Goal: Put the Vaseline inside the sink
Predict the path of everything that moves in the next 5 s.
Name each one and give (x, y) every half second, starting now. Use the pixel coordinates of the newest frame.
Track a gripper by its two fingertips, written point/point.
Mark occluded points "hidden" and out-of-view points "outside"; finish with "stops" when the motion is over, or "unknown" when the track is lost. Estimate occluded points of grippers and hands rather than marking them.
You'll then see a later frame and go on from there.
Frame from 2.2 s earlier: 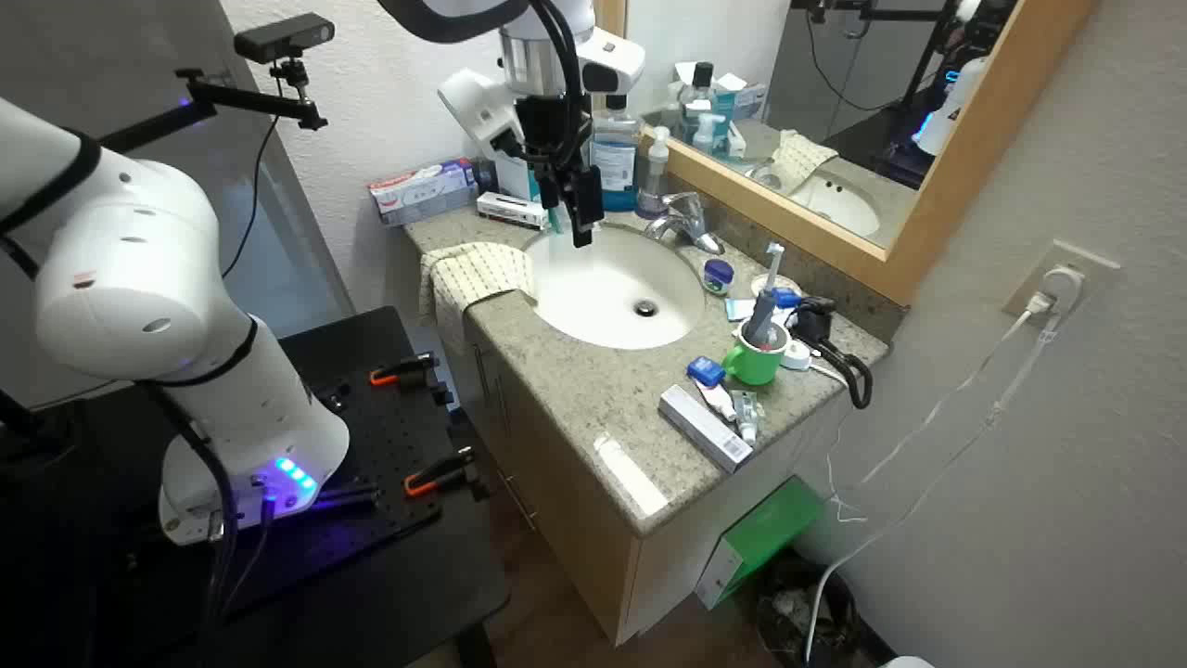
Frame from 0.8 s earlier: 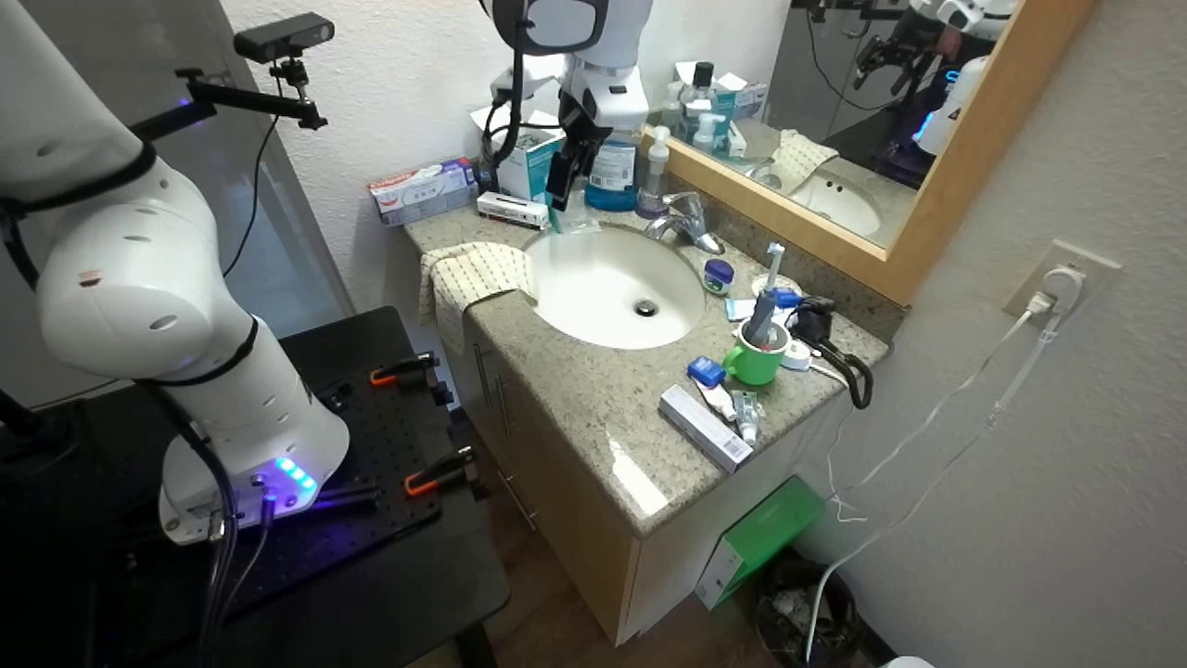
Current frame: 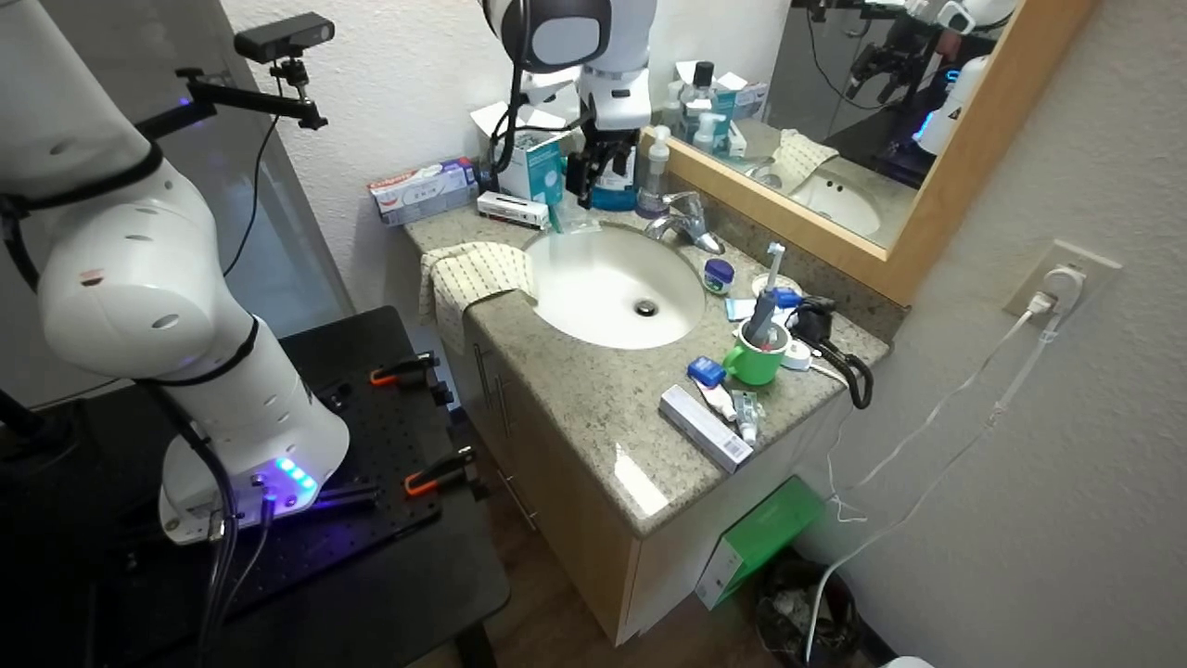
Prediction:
gripper: (587, 206)/(617, 175) (620, 229)/(654, 198) (659, 239)/(693, 210) (662, 242)/(696, 213) (670, 241)/(704, 212) (688, 254)/(719, 227) (701, 254)/(730, 231) (702, 264)/(729, 243) (709, 274)/(735, 254) (709, 287)/(733, 270) (716, 285)/(726, 278)

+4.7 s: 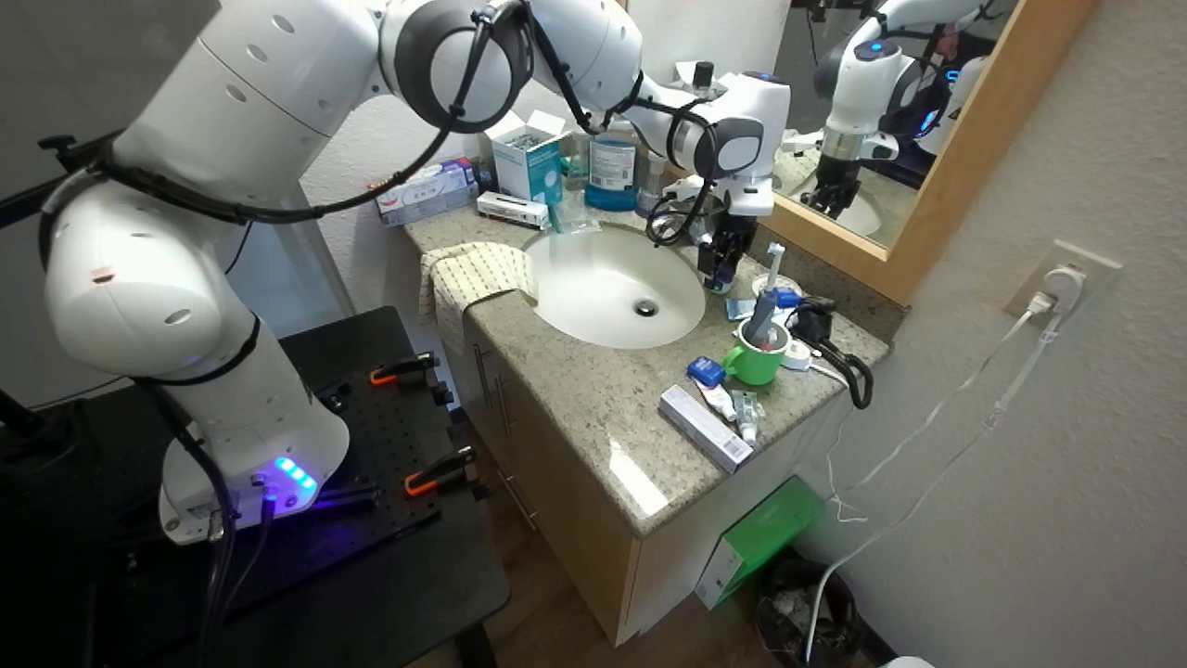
small Vaseline jar with blue lid: (718, 276) (718, 267) (704, 260) (670, 256) (642, 268) (629, 293) (629, 308) (643, 312) (647, 317) (644, 322) (638, 330)
gripper: (711, 288)/(730, 274) (716, 284)/(727, 276) (710, 260)/(720, 252) (671, 255)/(681, 247) (640, 280)/(650, 272) (629, 305)/(637, 295) (630, 319)/(636, 309) (643, 322)/(649, 311) (646, 328)/(652, 318) (644, 333)/(650, 323) (638, 341)/(644, 331)

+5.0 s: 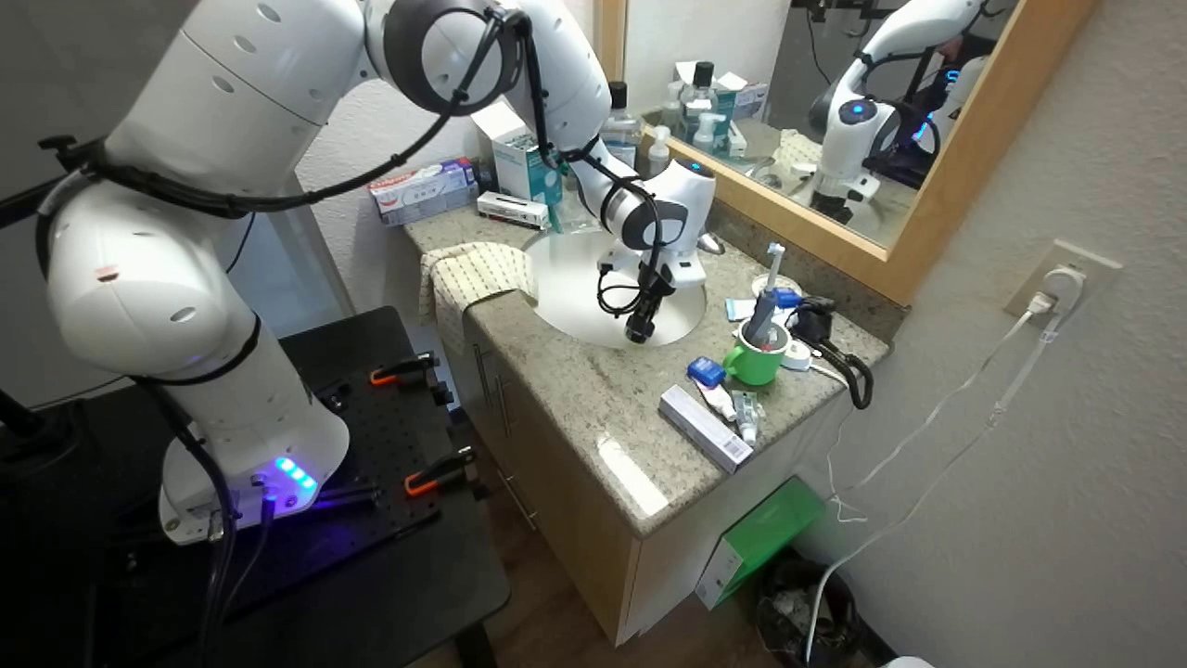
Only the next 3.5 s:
gripper: (638, 341)/(644, 331) (638, 345)/(643, 335) (635, 349)/(647, 327) (644, 332)/(655, 307) (630, 310)/(635, 281) (606, 293)/(600, 262) (566, 280)/(558, 249) (535, 266)/(529, 237)

